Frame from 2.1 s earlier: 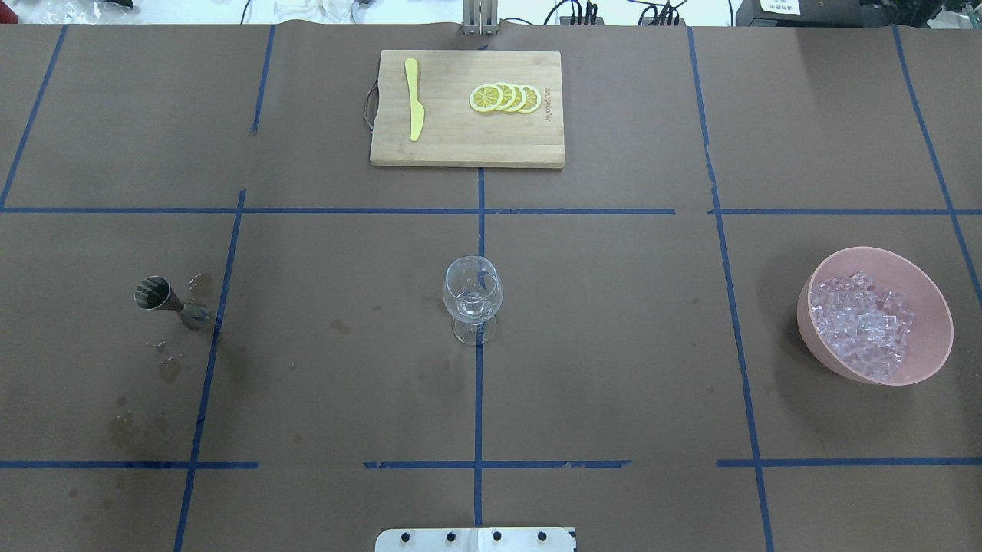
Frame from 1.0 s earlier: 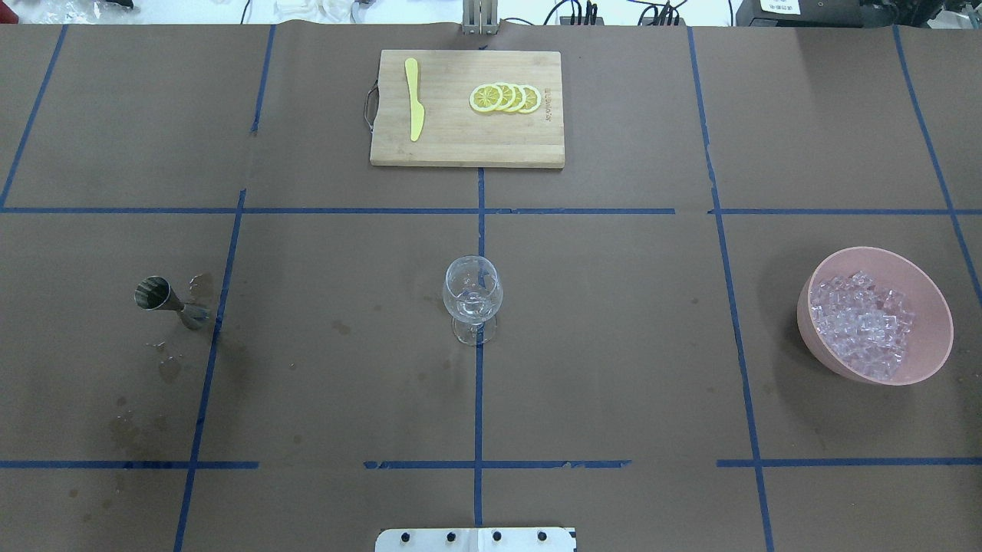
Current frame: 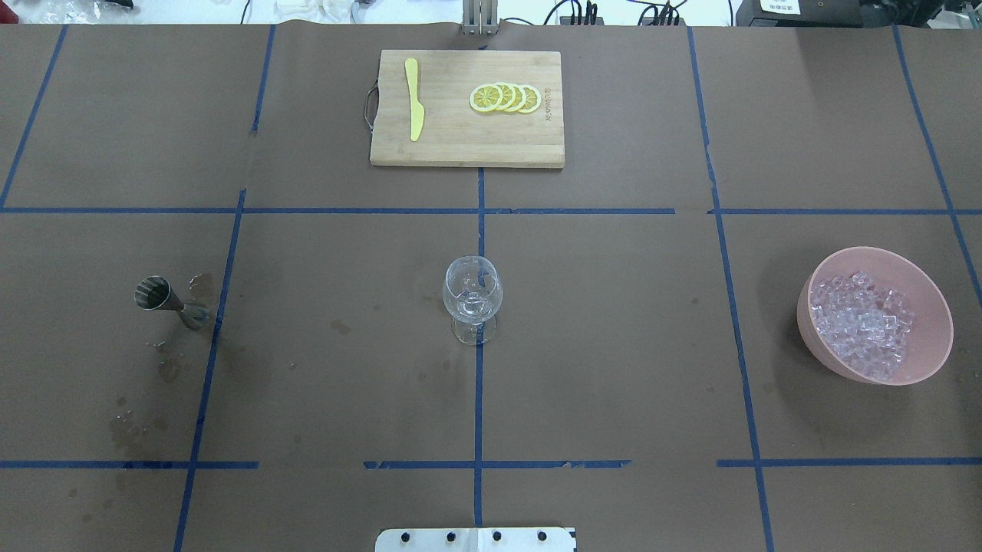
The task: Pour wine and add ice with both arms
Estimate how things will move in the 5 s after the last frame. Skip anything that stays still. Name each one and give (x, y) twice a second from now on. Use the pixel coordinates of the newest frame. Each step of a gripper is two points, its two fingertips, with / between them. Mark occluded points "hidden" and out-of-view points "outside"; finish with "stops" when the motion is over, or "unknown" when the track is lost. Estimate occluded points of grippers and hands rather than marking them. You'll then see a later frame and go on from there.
robot's left gripper: outside outside (0, 155)/(59, 183) (59, 219)/(122, 238) (111, 262)/(171, 275) (129, 273)/(188, 286) (144, 283)/(200, 294) (152, 288)/(202, 298) (170, 295)/(203, 302) stops

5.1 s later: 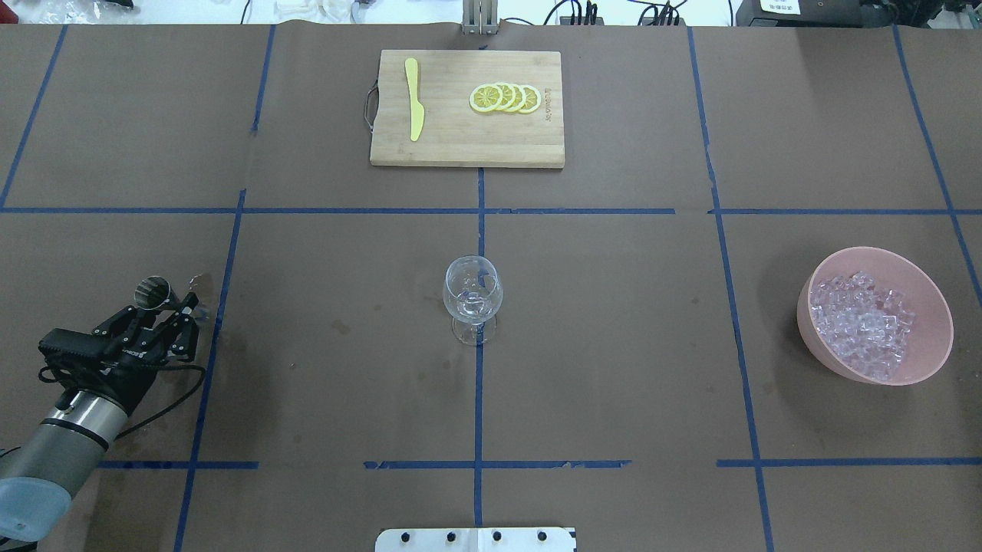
steel jigger: (172, 304) (169, 301) (182, 295) (207, 288) (267, 279) (330, 269) (394, 258) (420, 256) (422, 256) (417, 252) (412, 247)
robot's left gripper: (168, 292)/(195, 298) (174, 291)/(189, 294) (174, 285)/(189, 290) (218, 277)/(232, 283) (276, 267)/(290, 275) (352, 250)/(366, 260) (402, 245)/(415, 255) (411, 244)/(422, 255) (415, 241)/(424, 252) (416, 232)/(424, 245) (411, 225)/(416, 237)

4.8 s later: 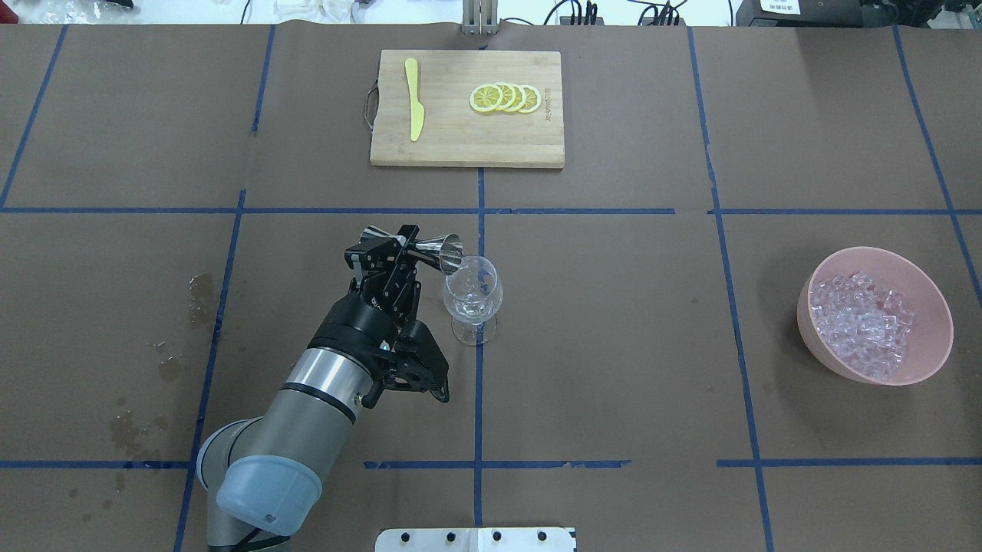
steel jigger: (413, 248) (410, 244) (407, 241) (405, 236) (383, 233) (285, 261) (177, 280) (137, 283) (98, 270) (107, 272) (136, 279)
robot's left gripper: (413, 226)/(418, 239) (410, 222)/(413, 234) (411, 219)/(411, 230) (414, 213)/(413, 224) (395, 207)/(400, 220) (331, 234)/(342, 247) (183, 259)/(197, 272) (152, 272)/(165, 281) (113, 262)/(127, 267) (120, 265)/(134, 268) (146, 272)/(159, 274)

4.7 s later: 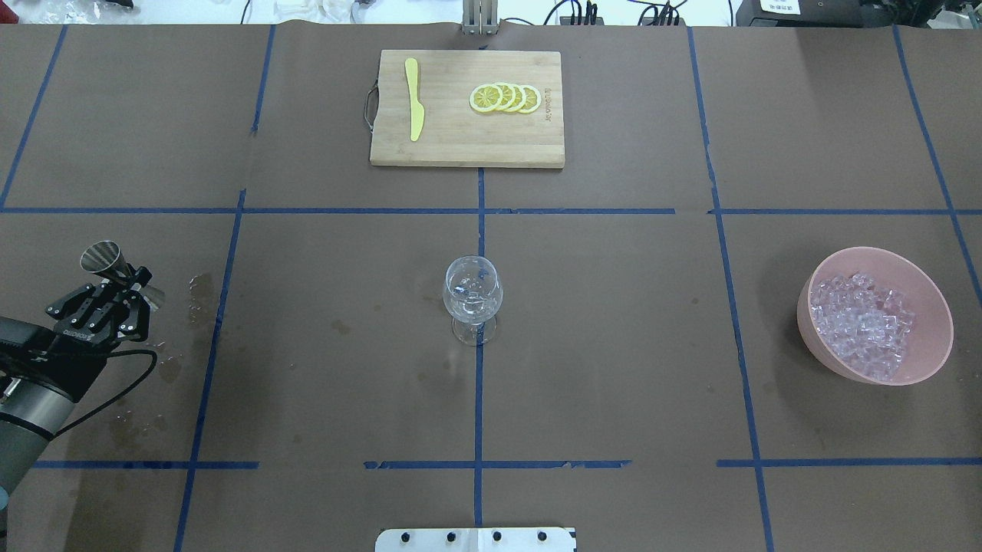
steel jigger: (121, 276) (146, 282) (162, 290) (170, 296) (178, 301) (175, 314) stops
robot's left gripper: (134, 269)/(147, 271) (155, 274)/(168, 277) (169, 283)/(182, 286) (181, 289)/(193, 292) (185, 293)/(198, 296) (185, 299)/(201, 303) (180, 299)/(204, 304) (154, 290)/(197, 298) (131, 278)/(189, 285) (138, 262)/(194, 276) (104, 204)/(161, 228)

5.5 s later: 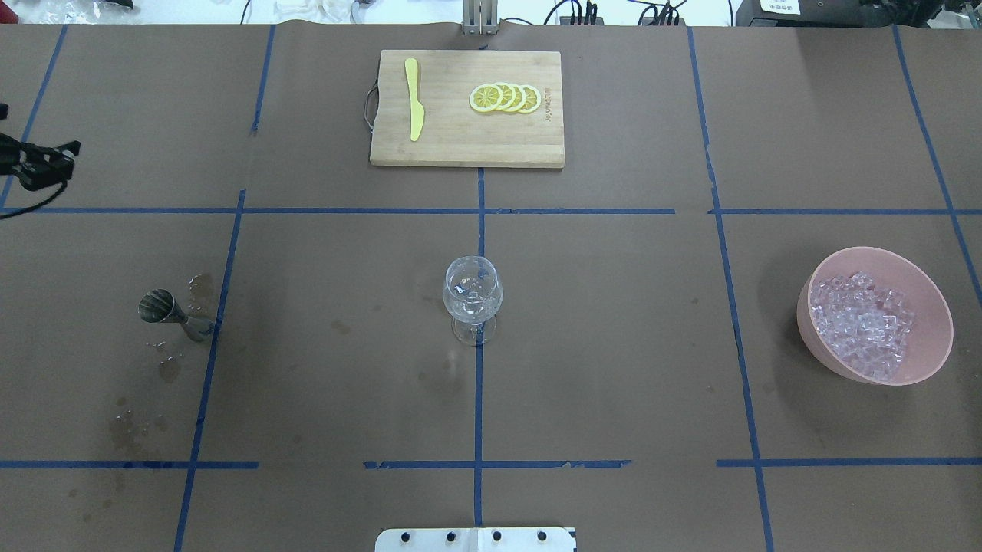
clear ice cube: (859, 327) (859, 327) (859, 327) (859, 327) (859, 327) (859, 327) (859, 327) (859, 327) (859, 327) (854, 323) (779, 283)
robot's left gripper: (8, 113)/(74, 148) outside outside outside outside stops
robot's right gripper: outside outside outside outside outside (889, 283)/(942, 282) (845, 313)/(895, 310) (842, 323)/(880, 320) (846, 326)/(873, 324) (849, 319)/(865, 318) (772, 272)/(791, 270)

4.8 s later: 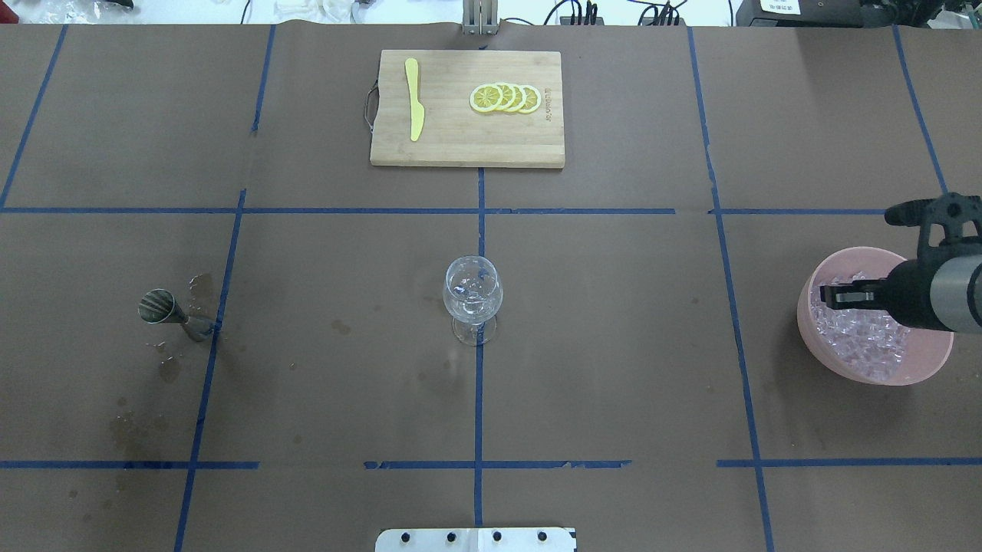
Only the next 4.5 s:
clear ice cube: (829, 302) (664, 250) (521, 251) hidden hidden hidden hidden (473, 294) stops
robot's right gripper: (813, 292)/(831, 290) (651, 240)/(671, 239) (503, 244)/(525, 245) (471, 260)/(492, 261) (460, 269)/(482, 269) (450, 272)/(472, 272) (440, 272)/(485, 271) (437, 262)/(512, 262) (576, 190)/(646, 181) (822, 148)/(884, 124)

